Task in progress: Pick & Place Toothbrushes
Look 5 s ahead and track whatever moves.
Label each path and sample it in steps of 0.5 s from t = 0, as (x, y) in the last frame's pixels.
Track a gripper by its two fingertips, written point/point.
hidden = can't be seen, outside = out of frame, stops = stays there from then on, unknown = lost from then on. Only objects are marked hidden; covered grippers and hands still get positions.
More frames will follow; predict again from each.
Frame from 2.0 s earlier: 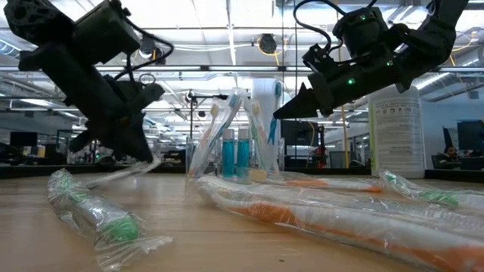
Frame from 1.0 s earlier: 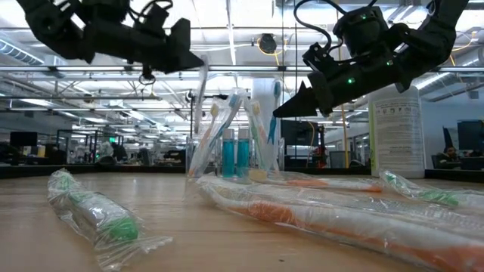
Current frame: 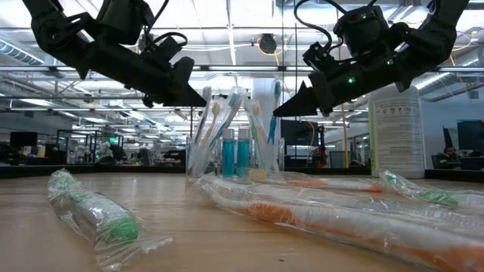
robot's left gripper: (205, 103)/(206, 103) (201, 103)/(208, 101) (194, 90)/(202, 88) (194, 90)/(203, 86) (195, 88)/(204, 84) (197, 76)/(206, 71) stops
robot's right gripper: (276, 111)/(279, 112) (316, 101)/(316, 104) (390, 75)/(375, 89) outside outside outside outside outside outside outside (482, 56)/outside

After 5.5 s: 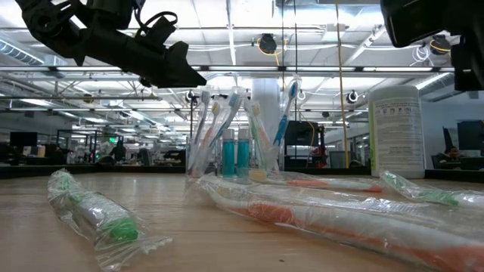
small blue mouthwash bottle: hidden hidden hidden hidden hidden (439, 117) (274, 71) (241, 96) (238, 122) (236, 134) (236, 143)
robot's right gripper: outside outside outside outside outside (383, 89)/(381, 103) (241, 34)/(243, 39) (239, 85)/(242, 86) (232, 105)/(236, 107) (231, 104)/(237, 107) (238, 86)/(242, 89)

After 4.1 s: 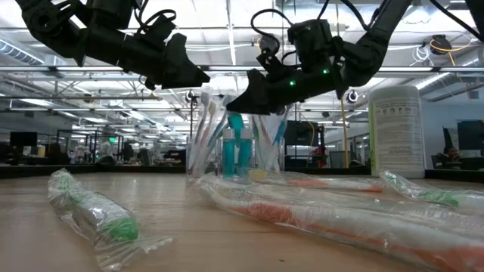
small blue mouthwash bottle: (237, 127) (236, 136) (236, 145) (235, 153) stops
wrapped orange toothbrush: (315, 182) (315, 182) (315, 182) (315, 182) (315, 183) (298, 119) (277, 40) (259, 75) (256, 107) (256, 113) (259, 116)
wrapped green toothbrush: (450, 196) (450, 196) (450, 196) (450, 196) (450, 196) (458, 197) (468, 199) stops
robot's right gripper: (232, 108)/(237, 109) (231, 100)/(237, 103) (247, 86)/(250, 89) (288, 122)/(289, 126) (278, 170)/(281, 172) (290, 173)/(291, 173) (259, 18)/(259, 18) (251, 49)/(251, 49) (247, 81)/(247, 81) (248, 80)/(248, 80) (251, 83)/(251, 83)

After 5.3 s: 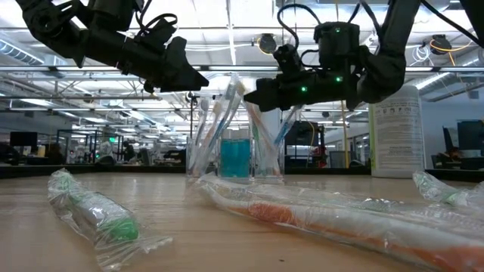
wrapped orange toothbrush: (259, 126) (265, 123) (271, 118) (271, 127) stops
robot's left gripper: (201, 87)/(208, 83) (201, 88)/(208, 85) (199, 92)/(206, 89) (199, 95)/(206, 90) (199, 95)/(206, 90) (199, 95)/(206, 90) (210, 83)/(209, 72) (160, 67)/(148, 33) outside outside outside
robot's right gripper: (248, 98)/(248, 98) (257, 92)/(257, 92) (270, 91)/(270, 91) (275, 116)/(275, 116) (273, 110)/(274, 109) (275, 66)/(283, 63) (292, 47)/(300, 46) (294, 47)/(301, 43) (293, 42)/(300, 38) (290, 26)/(298, 24) (276, 17)/(283, 17)

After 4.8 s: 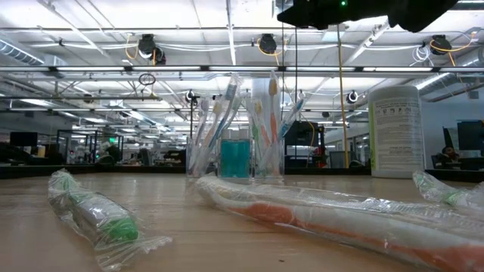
wrapped purple toothbrush: hidden hidden (70, 125) (119, 118) (168, 112) (207, 109) (204, 117) (201, 125) (200, 128) stops
robot's left gripper: outside outside (98, 106)/(98, 105) (203, 42)/(203, 42) (208, 42)/(208, 42) (212, 92)/(212, 92) (210, 117)/(210, 117) (202, 118)/(208, 115) (191, 84)/(196, 80) stops
robot's right gripper: (278, 18)/(285, 18) (276, 16)/(283, 16) (277, 14)/(284, 15) (275, 16)/(282, 17) (273, 29)/(278, 29) (272, 18)/(277, 19) (272, 20)/(277, 22) (270, 27)/(273, 31) (266, 56)/(267, 59) (349, 65)/(342, 82) (445, 146)/(461, 162)

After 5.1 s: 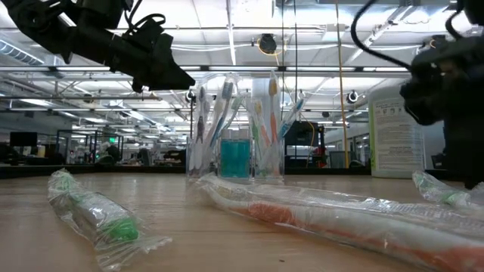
wrapped green toothbrush: (469, 199) (469, 199) (450, 182) (408, 161) (350, 139) (292, 117) (266, 117) (264, 126) (272, 128) (280, 128) (281, 128)
robot's left gripper: (190, 86)/(195, 82) (190, 86)/(195, 82) (190, 86)/(195, 82) (190, 86)/(195, 82) (190, 86)/(195, 82) (190, 86)/(195, 82) (187, 93)/(192, 90) (188, 95)/(193, 91) (194, 83)/(194, 75) (178, 49)/(170, 31) (156, 74)/(155, 48)
robot's right gripper: (459, 164)/(476, 178) (430, 173)/(444, 187) (417, 185)/(421, 189) (308, 48)/(308, 48) (278, 34)/(278, 34) (279, 67)/(279, 67) (273, 87)/(273, 87) (274, 96)/(274, 96) (270, 91)/(274, 88) (275, 53)/(280, 54) (284, 21)/(290, 24)

